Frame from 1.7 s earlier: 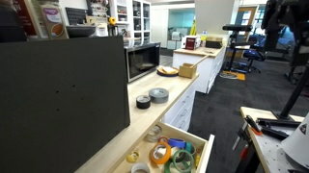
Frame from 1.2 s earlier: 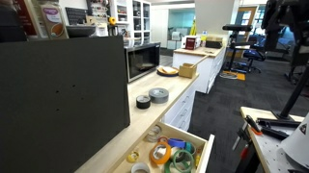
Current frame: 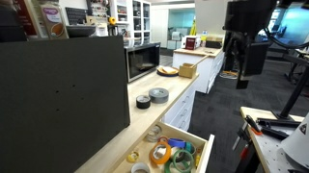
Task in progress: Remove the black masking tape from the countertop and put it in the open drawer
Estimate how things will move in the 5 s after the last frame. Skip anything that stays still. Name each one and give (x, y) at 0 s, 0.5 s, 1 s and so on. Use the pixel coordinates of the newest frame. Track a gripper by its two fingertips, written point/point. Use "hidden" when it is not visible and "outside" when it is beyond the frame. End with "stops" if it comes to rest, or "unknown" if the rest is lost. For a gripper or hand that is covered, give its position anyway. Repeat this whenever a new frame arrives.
gripper: (227, 70)/(238, 87) (201, 78)/(205, 94) (199, 77)/(203, 93) (193, 77)/(197, 93) (184, 79)/(184, 93) (174, 82)/(173, 96) (163, 89)/(162, 102) (162, 88)/(161, 100) (161, 87)/(160, 100) (155, 87)/(153, 98) (150, 90)/(151, 101)

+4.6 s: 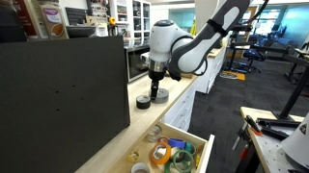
black tape roll: (143, 102) (143, 102) (143, 102) (143, 102) (143, 102) (143, 102) (143, 99) (143, 87) (152, 85) (163, 93) (169, 104)
gripper: (154, 87)/(153, 99) (150, 90)/(150, 101) (145, 95)/(148, 106) (143, 98)/(148, 107) (144, 100)/(149, 109) (145, 104)/(148, 109) (145, 105)/(146, 106) (143, 90)/(143, 91) (154, 89)/(154, 89) (164, 98)/(165, 99) (173, 111)/(174, 112)

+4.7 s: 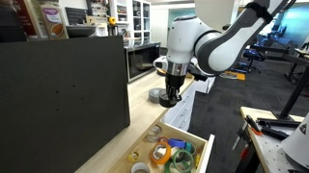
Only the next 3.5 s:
black tape roll: (168, 99) (171, 109) (174, 120) (173, 126) (172, 129) (172, 134) (173, 137) (173, 137)
gripper: (170, 104)/(170, 105) (174, 115)/(175, 116) (176, 125)/(176, 126) (173, 132)/(174, 133) (172, 131)/(173, 132) (173, 130)/(175, 133) (170, 126)/(174, 133) (165, 116)/(170, 124)

